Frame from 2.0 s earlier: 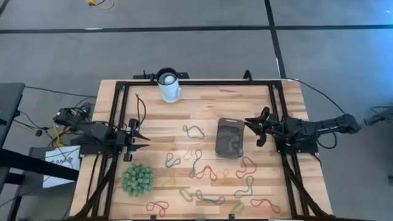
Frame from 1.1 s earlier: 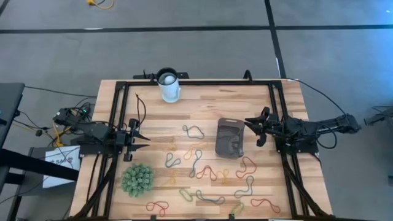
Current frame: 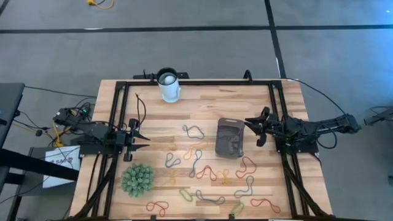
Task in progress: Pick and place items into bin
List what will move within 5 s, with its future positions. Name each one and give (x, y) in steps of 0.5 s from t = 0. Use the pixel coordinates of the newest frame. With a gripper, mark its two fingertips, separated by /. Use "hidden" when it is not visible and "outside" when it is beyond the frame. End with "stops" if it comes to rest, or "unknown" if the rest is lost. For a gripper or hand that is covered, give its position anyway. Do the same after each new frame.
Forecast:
robot's left gripper: (151, 141)/(150, 145) (151, 124)/(152, 128) (151, 124)/(152, 128) (152, 135)/(152, 139) (147, 142)/(146, 146) (152, 132)/(151, 135) (152, 128)/(152, 131) (151, 123)/(151, 126) stops
robot's right gripper: (244, 122)/(245, 120) (244, 122)/(245, 120) (244, 122)/(245, 120) (244, 122)/(245, 119) (244, 122)/(245, 119) (246, 115)/(247, 112) (244, 116)/(245, 113) (249, 121)/(250, 118) (251, 150)/(252, 147) (255, 163)/(256, 161) (252, 165)/(254, 162)

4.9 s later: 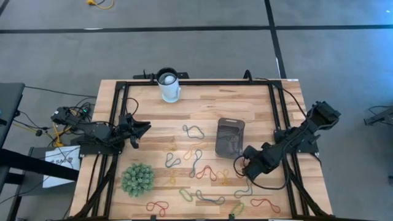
red rubber band: (246, 167) (246, 167) (246, 167) (238, 150) (232, 137) hidden hidden hidden (232, 132) stops
robot's left gripper: (151, 123)/(152, 126) (151, 123)/(152, 126) (151, 123)/(152, 126) (150, 120)/(151, 123) (148, 118)/(149, 120) (148, 118)/(149, 120) (148, 118)/(149, 120) (141, 108)/(142, 111) (158, 104)/(161, 108) (186, 134)/(187, 137) (199, 136)/(200, 139)
robot's right gripper: (253, 163)/(255, 161) (252, 163)/(253, 161) (250, 166)/(250, 166) (247, 140)/(247, 140) (238, 122)/(238, 122) (237, 120)/(237, 120) (231, 123)/(233, 120) (223, 114)/(225, 110) (255, 111)/(256, 107) (240, 135)/(241, 131) (238, 137)/(238, 133)

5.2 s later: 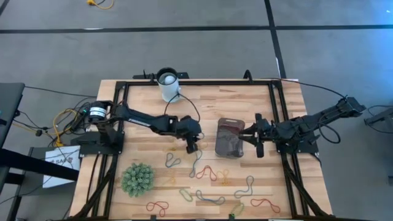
blue rubber band: (193, 132) (193, 132) (197, 131) (205, 129) (219, 127) (226, 135) (227, 139) stops
robot's left gripper: (198, 136)/(199, 139) (196, 136)/(197, 139) (195, 138)/(195, 138) (212, 126)/(212, 126) (221, 126)/(221, 126) (230, 140)/(230, 140) (229, 147)/(229, 147) (229, 147)/(228, 149) (222, 132)/(222, 137) (181, 117)/(182, 122) (170, 139)/(172, 143)
robot's right gripper: (238, 137)/(238, 133) (238, 137)/(238, 133) (238, 138)/(238, 134) (232, 141)/(233, 137) (233, 140)/(234, 137) (240, 132)/(242, 128) (240, 132)/(241, 129) (240, 133)/(242, 129) (243, 130)/(244, 126) (248, 143)/(248, 139) (252, 159)/(252, 155)

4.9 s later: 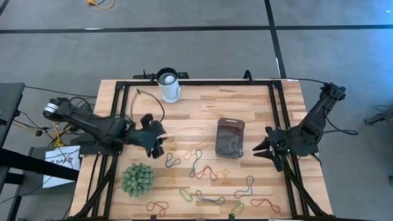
yellow rubber band: (170, 145) (170, 145) hidden hidden hidden (190, 145) (213, 139) (221, 139) (223, 141) stops
robot's left gripper: (168, 133)/(169, 138) (170, 139)/(172, 142) (177, 145)/(178, 149) (176, 148)/(177, 152) (179, 149)/(179, 149) (188, 146)/(188, 146) (212, 133)/(212, 133) (225, 133)/(225, 133) (225, 134)/(225, 134) (231, 132)/(231, 132) (227, 134)/(227, 134)
robot's right gripper: (253, 155)/(253, 151) (247, 161)/(246, 156) (244, 156)/(244, 152) (245, 156)/(245, 152) (244, 156)/(244, 152) (244, 156)/(244, 152) (243, 149)/(244, 145) stops

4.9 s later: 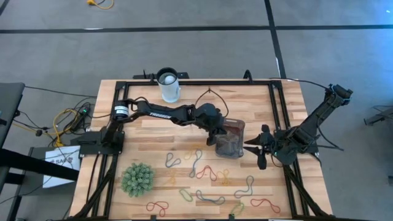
blue rubber band: (245, 188) (245, 188) (245, 188) (245, 188) (245, 188) (245, 188) (237, 172) (228, 156) hidden hidden hidden
robot's left gripper: (226, 133)/(226, 134) (227, 134)/(227, 137) (221, 123)/(220, 127) (201, 107)/(201, 112) (200, 112)/(200, 117) (200, 111)/(200, 116) (197, 102)/(198, 107) (196, 99)/(197, 104) (194, 100)/(195, 105) (194, 101)/(195, 106) (193, 104)/(194, 109)
robot's right gripper: (243, 147)/(244, 143) (243, 148)/(244, 143) (245, 166)/(245, 161) (250, 183)/(251, 180) (251, 177)/(252, 173) (252, 175)/(252, 175) (246, 157)/(246, 157) (234, 138)/(234, 138) (233, 140)/(233, 140) (228, 150)/(228, 149) (230, 152)/(231, 147)

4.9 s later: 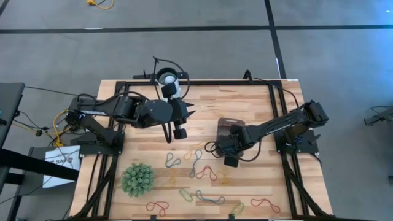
blue rubber band: (195, 163) (195, 163) (195, 163) (195, 163) (195, 163) (197, 162) (203, 153) (215, 142) (225, 142) (228, 145) (228, 146)
robot's left gripper: (194, 105)/(195, 110) (188, 101)/(189, 106) (163, 105)/(165, 108) (189, 141)/(190, 144) (197, 156)/(198, 159) (194, 157)/(195, 160) (206, 152)/(206, 152) (220, 129)/(220, 129) (229, 142)/(229, 142) (227, 149)/(227, 149) (226, 149)/(225, 152)
robot's right gripper: (229, 150)/(230, 146) (244, 148)/(244, 143) (254, 142)/(254, 138) (246, 148)/(246, 144) (244, 149)/(245, 145) stops

